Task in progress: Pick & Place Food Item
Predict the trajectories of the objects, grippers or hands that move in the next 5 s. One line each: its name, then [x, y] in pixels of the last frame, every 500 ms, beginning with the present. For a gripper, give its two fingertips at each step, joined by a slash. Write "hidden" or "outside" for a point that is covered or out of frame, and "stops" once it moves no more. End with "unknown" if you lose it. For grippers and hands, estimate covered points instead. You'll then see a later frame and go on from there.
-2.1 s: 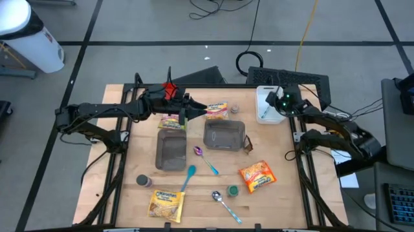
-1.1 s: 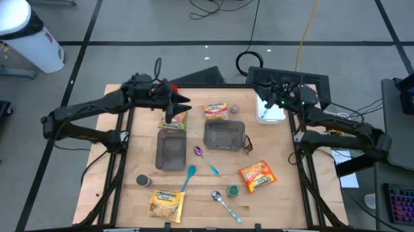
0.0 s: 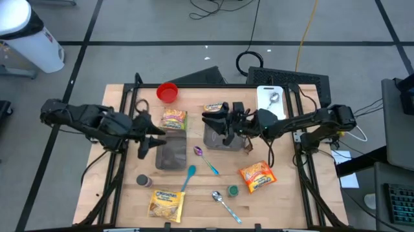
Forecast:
robot's left gripper: [167, 134]/[168, 143] [174, 153]/[174, 162] [179, 160]/[181, 169] [197, 177]/[198, 186] [206, 181]/[207, 189] [209, 175]/[211, 183] [213, 170]/[214, 178] stops
robot's right gripper: [202, 118]/[202, 114] [201, 127]/[200, 124] [218, 142]/[213, 136] [256, 150]/[257, 143] [263, 165]/[266, 162] [270, 171]/[274, 167] [271, 175]/[274, 171] [271, 178]/[274, 173] [272, 178]/[273, 177] [272, 178]/[272, 178] [275, 172]/[275, 172]

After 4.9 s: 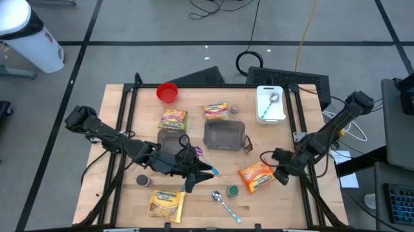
orange ramen packet: [258, 176] [268, 164] [256, 166] [246, 179] [242, 189] [240, 194] [240, 197] [241, 200] [242, 204] [243, 202] [235, 187]
robot's left gripper: [213, 168]/[215, 176] [215, 163]/[217, 170] [216, 148]/[217, 158] [222, 148]/[222, 160] [239, 170]/[237, 180] [244, 169]/[241, 180] [247, 176]/[244, 186] [246, 179]/[242, 189] [243, 182]/[241, 189] [241, 187]/[241, 187] [232, 177]/[232, 177]
robot's right gripper: [274, 175]/[274, 175] [271, 163]/[271, 163] [261, 163]/[261, 163] [251, 176]/[251, 176] [248, 188]/[248, 188] [246, 191]/[246, 191] [247, 193]/[247, 193] [247, 194]/[247, 194] [247, 194]/[247, 194] [247, 194]/[247, 194] [245, 191]/[241, 185]

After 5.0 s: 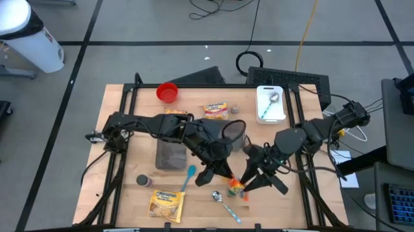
orange ramen packet: [235, 187] [213, 174] [178, 133] stops
robot's left gripper: [232, 177]/[232, 177] [208, 163]/[208, 163] [175, 124]/[175, 124] [165, 110]/[165, 110] [170, 125]/[170, 125] [166, 130]/[166, 130] [163, 128]/[163, 128] [169, 126]/[169, 126] [172, 127]/[172, 127] stops
robot's right gripper: [245, 191]/[241, 185] [230, 163]/[227, 154] [221, 147]/[221, 139] [215, 142]/[214, 138] [216, 130]/[216, 126] [216, 117]/[217, 115] [218, 108]/[219, 106] [220, 100]/[222, 97] stops

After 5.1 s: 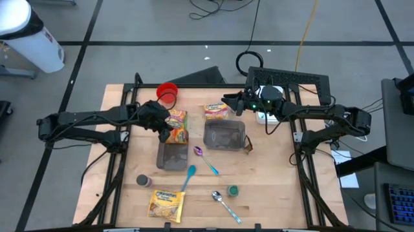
robot's left gripper: [174, 128]/[174, 129] [174, 129]/[174, 129] [173, 127]/[175, 131] [170, 114]/[172, 120] [165, 81]/[168, 87] [168, 58]/[171, 64] [195, 97]/[196, 104] [178, 116]/[178, 123] [163, 135]/[164, 141] [150, 165]/[150, 171] [140, 167]/[142, 174]
robot's right gripper: [221, 98]/[223, 96] [221, 98]/[223, 96] [221, 99]/[223, 96] [221, 99]/[223, 96] [221, 99]/[223, 96] [221, 99]/[223, 96] [221, 101]/[223, 98] [220, 105]/[222, 102] [219, 109]/[221, 106] [218, 111]/[221, 108] [217, 116]/[220, 113]

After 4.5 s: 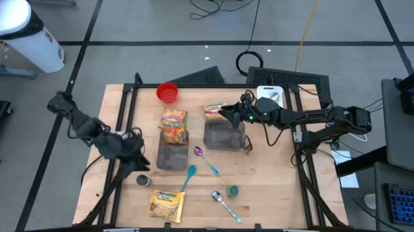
purple bottle with black cap: [144, 181] [144, 181] [144, 181] [144, 181] [144, 181] [144, 181] hidden hidden [144, 181] [146, 180] [151, 175]
robot's left gripper: [150, 165]/[150, 171] [140, 167]/[142, 174] [139, 176]/[144, 181] [129, 167]/[137, 169] [125, 168]/[136, 171] [129, 173]/[144, 177] [136, 178]/[149, 182] [137, 179]/[148, 184] [136, 183]/[145, 187] [141, 183]/[150, 186] [146, 174]/[155, 178]
robot's right gripper: [218, 111]/[221, 108] [217, 116]/[220, 113] [217, 138]/[219, 133] [218, 146]/[219, 140] stops

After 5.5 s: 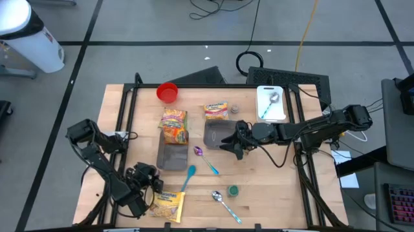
purple bottle with black cap: [153, 173] [153, 173] [152, 182] [165, 165] [179, 154] [196, 149] [209, 145] stops
robot's left gripper: [148, 170]/[157, 173] [150, 171]/[157, 173] [149, 180]/[155, 184] [154, 168]/[159, 173] [187, 147]/[190, 155] [203, 146]/[206, 153] [208, 142]/[211, 148] [212, 141]/[215, 147] [212, 141]/[215, 147] stops
robot's right gripper: [219, 147]/[221, 142] [219, 147]/[221, 142] [219, 147]/[221, 142] [217, 145]/[217, 138] [215, 147]/[214, 139] [212, 137]/[212, 128] [212, 138]/[212, 130] [207, 144]/[206, 134] [206, 142]/[205, 132] [206, 141]/[204, 132] [206, 139]/[204, 130]

